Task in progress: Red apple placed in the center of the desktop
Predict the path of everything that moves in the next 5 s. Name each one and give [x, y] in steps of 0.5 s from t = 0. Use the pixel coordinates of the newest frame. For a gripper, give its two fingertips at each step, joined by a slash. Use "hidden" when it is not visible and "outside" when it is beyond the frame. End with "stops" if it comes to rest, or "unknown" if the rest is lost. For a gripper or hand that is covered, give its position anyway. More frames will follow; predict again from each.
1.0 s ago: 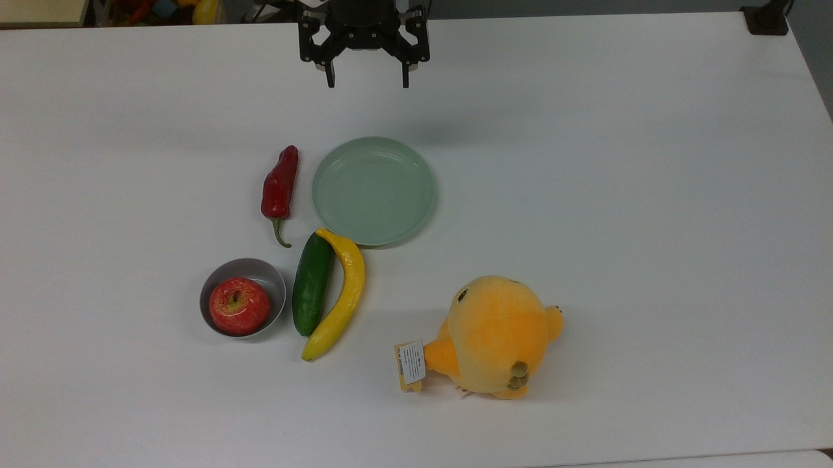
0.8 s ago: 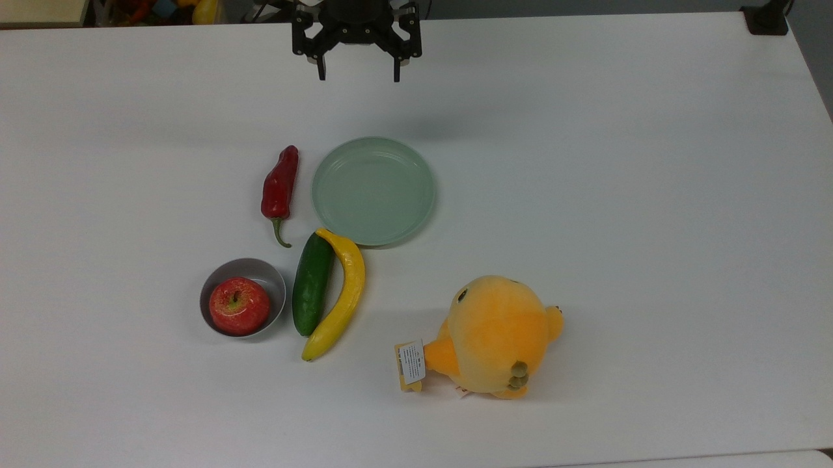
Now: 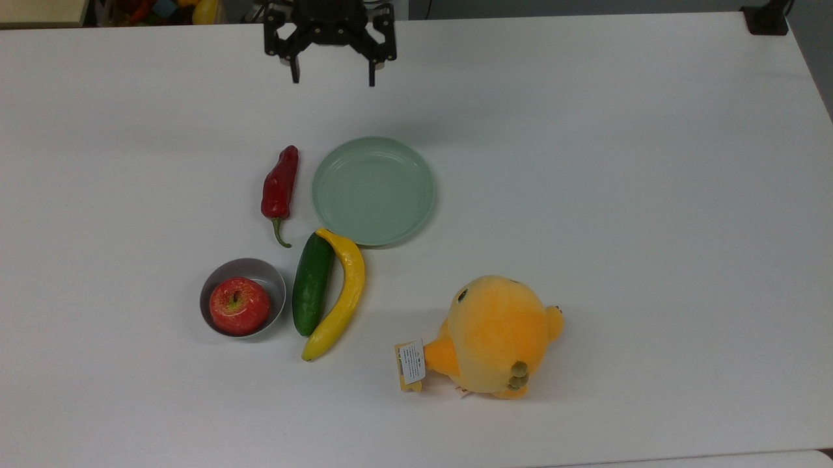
red apple: [239, 306] [239, 306] [239, 306] [239, 306] [239, 306] [239, 306] [239, 306] [237, 306] [231, 307] [227, 308] [224, 295]
gripper: [300, 77]/[369, 80] [253, 152]/[323, 158] [202, 207]/[270, 217] [187, 248]/[255, 258] [195, 270]/[262, 275] [198, 276]/[265, 276] [198, 291]/[264, 289] [199, 298]/[264, 295] [204, 302]/[253, 300] [204, 303]/[251, 300] [190, 294]/[239, 292]

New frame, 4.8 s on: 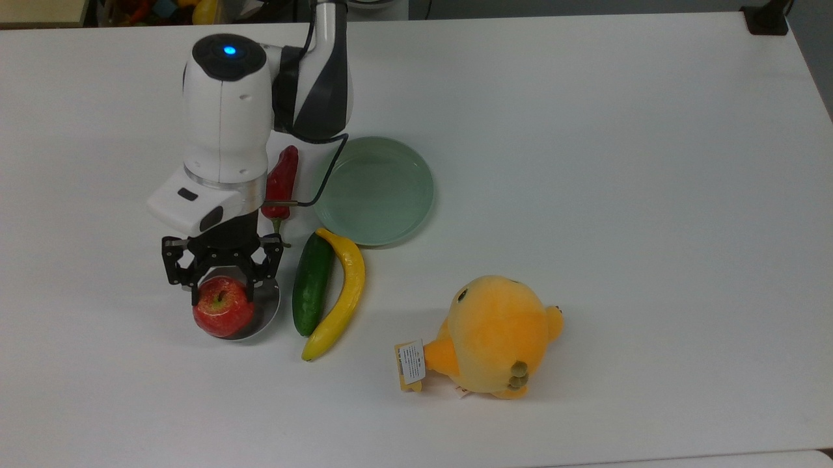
red apple: [223, 307] [226, 275] [298, 218] [394, 154] [451, 144] [478, 156] [470, 181] [468, 176] [466, 170] stops
gripper: [197, 301]/[245, 298] [193, 272]/[244, 269] [267, 217]/[315, 210] [373, 150]/[416, 136] [436, 138]/[472, 121] [463, 161]/[496, 142] [454, 183]/[492, 166] [453, 182]/[502, 159] [421, 154]/[478, 136] [360, 132]/[428, 131] [278, 91]/[349, 101]

